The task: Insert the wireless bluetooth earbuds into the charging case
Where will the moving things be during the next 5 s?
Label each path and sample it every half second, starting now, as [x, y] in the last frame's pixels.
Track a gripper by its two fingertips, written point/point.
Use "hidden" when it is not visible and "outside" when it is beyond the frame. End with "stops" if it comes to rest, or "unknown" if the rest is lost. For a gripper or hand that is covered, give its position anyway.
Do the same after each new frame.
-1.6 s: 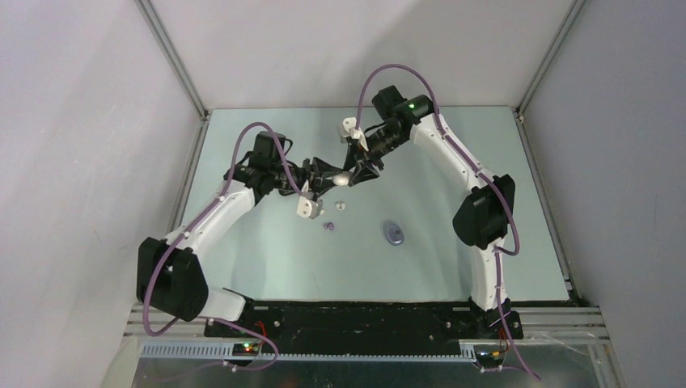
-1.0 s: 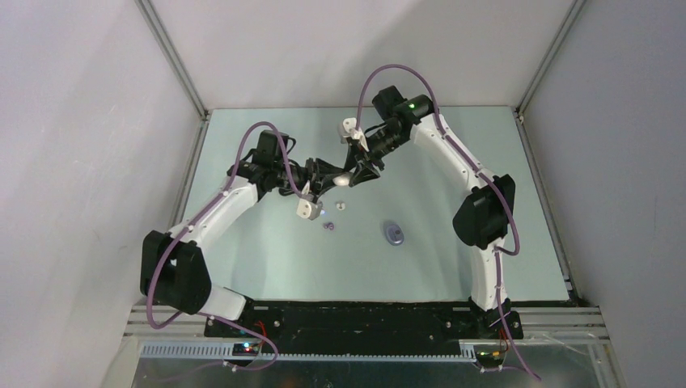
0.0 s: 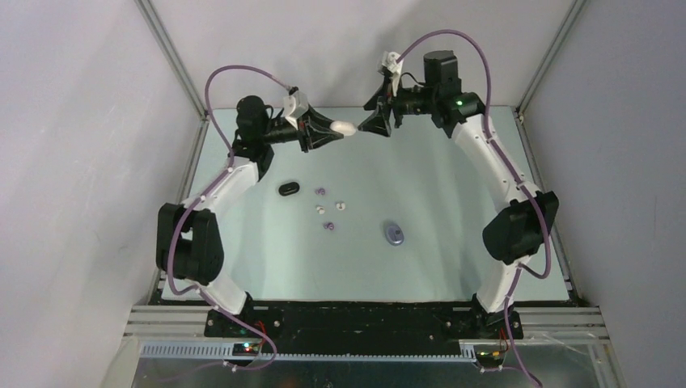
robot's right gripper: [358, 127]/[363, 109] [340, 127]/[344, 111] [343, 112]/[349, 98] [357, 100]/[364, 84] [341, 133]/[343, 120] [338, 134]/[339, 128] [338, 133]/[339, 127] [337, 130]/[338, 125] [336, 131]/[337, 122] [338, 116]/[342, 107] [335, 126]/[338, 112]

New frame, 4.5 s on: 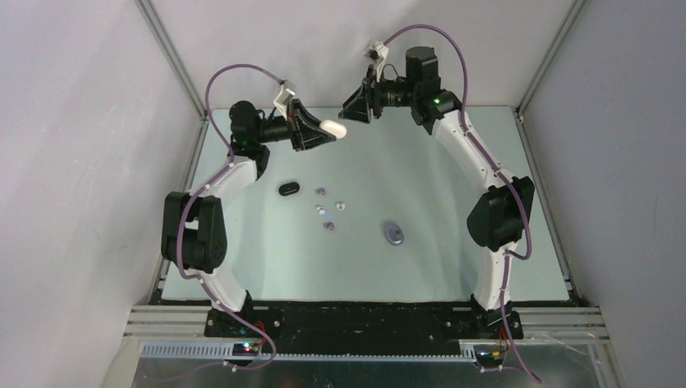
white charging case: [333, 129] [332, 128] [331, 126] [333, 124] [335, 124] [317, 120] [307, 130] [303, 137] stops
robot's left gripper: [336, 132]/[336, 136] [336, 129]/[336, 134] [336, 129]/[336, 134] [336, 130]/[336, 134] [337, 130]/[337, 134] [320, 126]/[321, 130] [296, 127]/[298, 132] [306, 144]/[309, 148] stops
robot's right gripper: [338, 115]/[342, 106] [335, 126]/[338, 112] [335, 126]/[338, 115] [336, 120]/[340, 110] [337, 113]/[340, 102] [364, 112]/[367, 102] [348, 195]/[348, 193] [344, 213]/[344, 211] [341, 211]/[341, 208] [340, 212]/[339, 208] [340, 207]/[339, 202]

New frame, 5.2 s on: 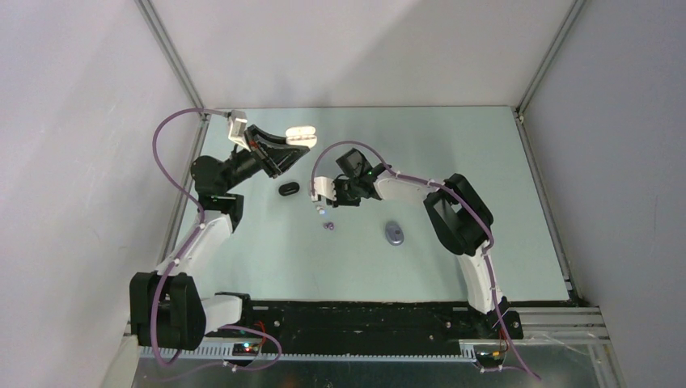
white charging case: [301, 136] [306, 142] [312, 149] [317, 155] [318, 156] [319, 156] [319, 154] [318, 152] [317, 148] [305, 146] [286, 147]
white earbud: hidden hidden hidden [308, 150] [308, 151] [312, 150] [314, 149] [313, 149] [312, 148] [300, 147] [280, 148]
robot's left gripper: [306, 142]/[308, 146] [312, 145]/[314, 150] [318, 153]/[319, 160] [321, 156]/[321, 163] [322, 157]/[322, 164] [323, 157]/[323, 164] [323, 155]/[323, 161] [323, 154]/[323, 161] [323, 153]/[323, 159] [302, 146]/[304, 151] [287, 148]/[291, 154]
robot's right gripper: [340, 203]/[339, 200] [359, 183]/[359, 183] [323, 140]/[323, 140] [308, 146]/[308, 145] [309, 147]/[309, 147] [312, 146]/[312, 146] [317, 144]/[317, 144] [313, 149]/[313, 149] [309, 153]/[310, 138] [345, 130]/[349, 118] [340, 175]/[342, 173]

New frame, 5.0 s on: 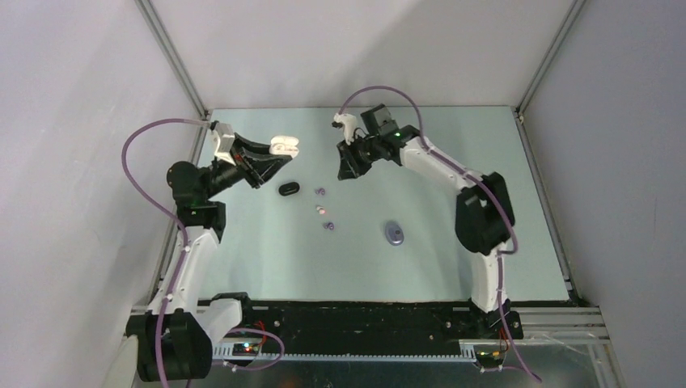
white charging case: [284, 147] [284, 160] [282, 160] [279, 160] [278, 161] [277, 163] [276, 160] [275, 161] [273, 162] [269, 165] [266, 164]
white earbud: [279, 148] [279, 161] [276, 160] [273, 160] [272, 161] [271, 163] [270, 161] [269, 162] [268, 163] [264, 166] [261, 165]
robot's left gripper: [287, 149]/[290, 155] [286, 162]/[290, 167] [284, 164]/[288, 169] [280, 163]/[284, 167] [279, 164]/[283, 169] [278, 166]/[282, 171] [277, 164]/[282, 169] [277, 159]/[281, 164] [275, 165]/[280, 169] [270, 168]/[275, 173] [267, 168]/[272, 172]
robot's right gripper: [339, 178]/[341, 176] [329, 196]/[333, 195] [336, 208]/[336, 201] [324, 205]/[319, 192] [325, 214]/[319, 203] [321, 214]/[317, 206] [325, 211]/[324, 208] [353, 201]/[355, 198] [332, 202]/[330, 197] [330, 211]/[327, 208] [328, 209]/[325, 206]

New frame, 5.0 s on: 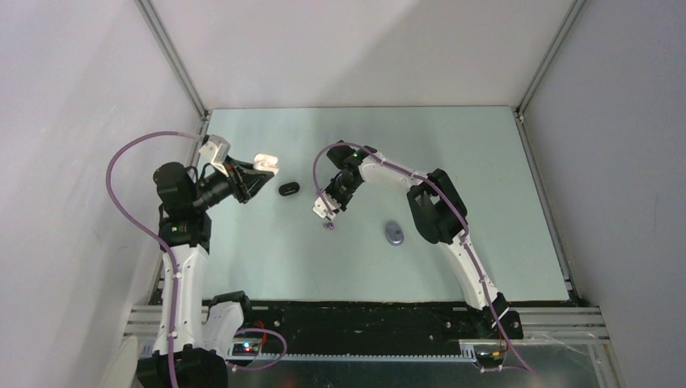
white charging case: [266, 164] [264, 162] [264, 162] [267, 163] [279, 169] [298, 185] [301, 195] stops
white earbud: [260, 165] [259, 163] [258, 163] [261, 164] [273, 170] [292, 184] [296, 193] stops
white earbud: hidden hidden hidden hidden [335, 198] [325, 185] [314, 185] [311, 189] [311, 192] stops
robot's left gripper: [267, 168]/[272, 172] [265, 166]/[270, 170] [265, 166]/[270, 170] [264, 163]/[269, 167] [281, 171]/[284, 176] [298, 185]/[299, 192] [303, 198]/[302, 205] stops
robot's right gripper: [328, 209]/[325, 206] [326, 208]/[323, 205] [323, 207]/[321, 206] [332, 215]/[332, 215] [340, 193]/[340, 193] [323, 180]/[323, 180] [316, 179]/[316, 179] [312, 184]/[312, 184] [311, 187]/[311, 187] stops

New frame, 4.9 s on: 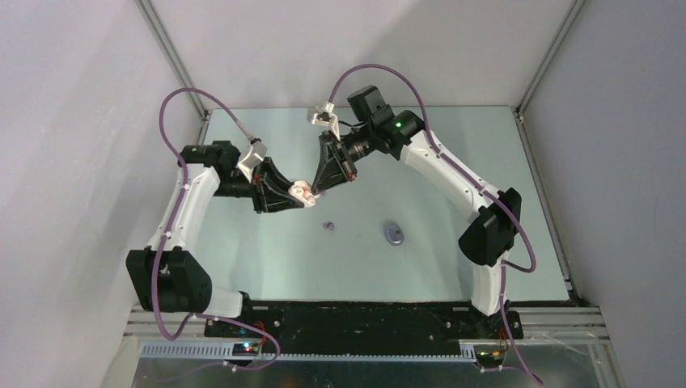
robot's right gripper: [312, 192]/[312, 192] [312, 192]/[312, 192] [315, 195]/[315, 195] [312, 194]/[312, 194] [313, 197]/[313, 196] [316, 186]/[315, 181] [324, 199]/[322, 182] [318, 203]/[316, 186] [315, 204]/[312, 188] [314, 193]/[313, 181] [313, 197]/[312, 184]

